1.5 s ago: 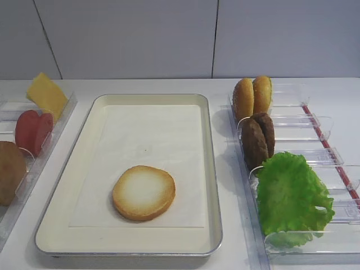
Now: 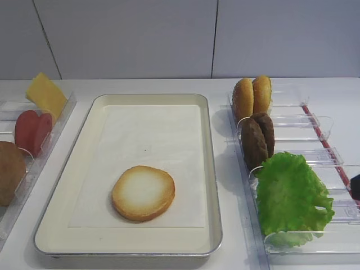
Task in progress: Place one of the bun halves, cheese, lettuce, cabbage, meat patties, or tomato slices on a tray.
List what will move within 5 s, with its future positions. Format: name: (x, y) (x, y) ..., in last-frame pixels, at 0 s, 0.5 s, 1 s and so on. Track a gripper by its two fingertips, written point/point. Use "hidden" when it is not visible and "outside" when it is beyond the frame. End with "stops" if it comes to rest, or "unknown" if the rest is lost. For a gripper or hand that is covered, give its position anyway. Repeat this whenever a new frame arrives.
round green lettuce leaf: (286, 194) (286, 194) (286, 194) (281, 185) (232, 153) (140, 166) (120, 183) (135, 187) (136, 190) (140, 190) (144, 190)
robot's right gripper: outside (302, 195)/(330, 202) (286, 183)/(309, 189) (290, 168)/(294, 169) (239, 131)/(243, 132) (134, 143)/(138, 143) (124, 165)/(128, 165) (151, 166)/(155, 166) (153, 172)/(157, 172) (152, 173)/(164, 172) (157, 151)/(185, 145)

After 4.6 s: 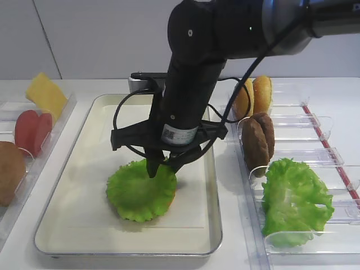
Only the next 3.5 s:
robot's right gripper: (151, 172)/(170, 169) (159, 142)/(186, 134) (174, 86)/(204, 78) (304, 100)/(342, 85) outside stops

